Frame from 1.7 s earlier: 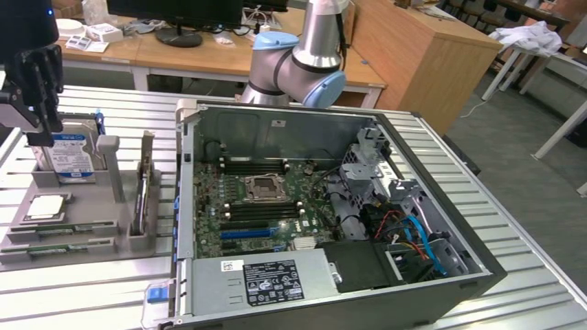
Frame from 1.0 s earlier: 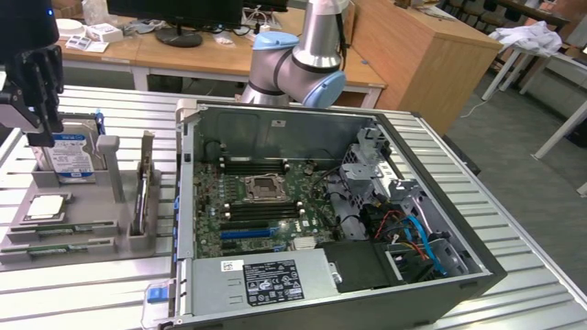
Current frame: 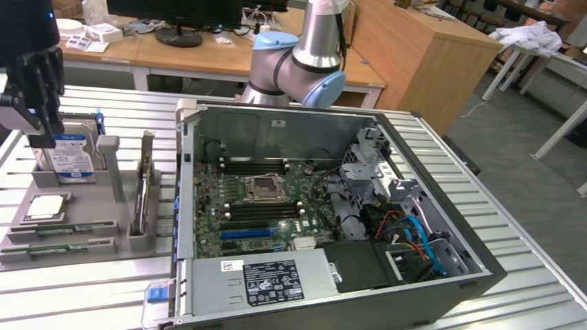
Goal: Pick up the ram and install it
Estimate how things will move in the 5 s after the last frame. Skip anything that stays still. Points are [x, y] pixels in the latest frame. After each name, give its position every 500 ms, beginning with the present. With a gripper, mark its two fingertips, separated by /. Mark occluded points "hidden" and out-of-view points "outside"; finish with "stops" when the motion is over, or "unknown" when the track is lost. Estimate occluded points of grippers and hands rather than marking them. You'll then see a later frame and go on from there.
black robot gripper: [42, 148]/[52, 133] [44, 149]/[53, 134] [45, 151]/[54, 136] [46, 153]/[55, 139] [47, 156]/[56, 142] [47, 157]/[57, 143] [48, 159]/[57, 145] [49, 161]/[58, 147] [50, 163]/[59, 149] stops

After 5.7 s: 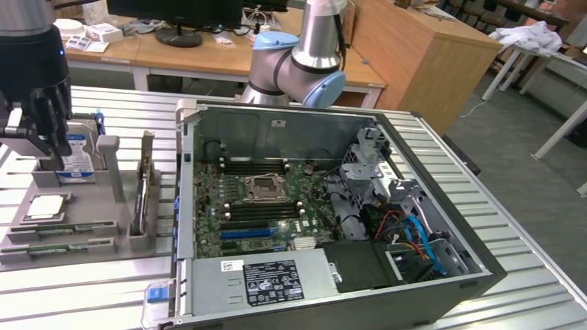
black robot gripper: [52, 170]/[61, 155] [53, 172]/[61, 157] [54, 173]/[62, 158] [54, 174]/[62, 160] [55, 176]/[63, 161] [56, 178]/[64, 163] [56, 179]/[64, 165] [57, 180]/[65, 166] [57, 182]/[65, 167] stops

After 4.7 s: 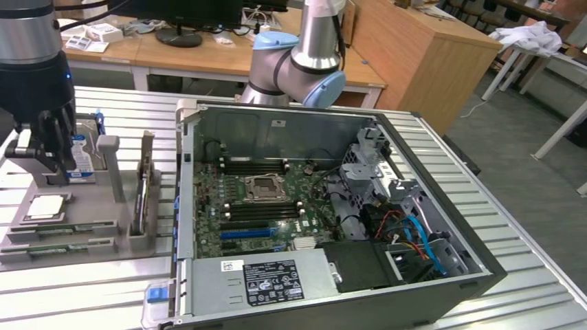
black robot gripper: [58, 184]/[66, 170] [59, 187]/[67, 172] [60, 189]/[67, 174] [61, 190]/[68, 175] [61, 192]/[69, 177] [62, 195]/[69, 179] [62, 196]/[70, 181] [63, 198]/[70, 183] stops

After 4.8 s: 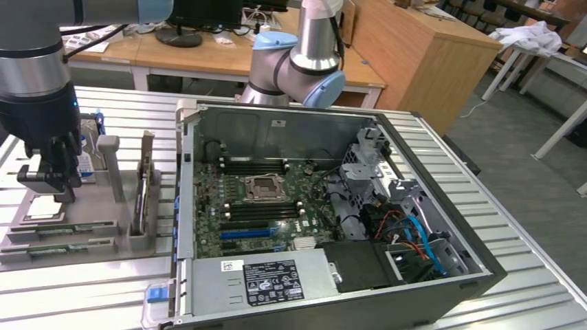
black robot gripper: [64, 202]/[72, 187] [60, 202]/[67, 187] [56, 202]/[64, 188] [55, 203]/[62, 189] [53, 205]/[61, 190] [52, 206]/[60, 192] [51, 208]/[60, 193] [51, 210]/[60, 194] [51, 212]/[60, 196] [52, 214]/[61, 198] [53, 216]/[62, 201]

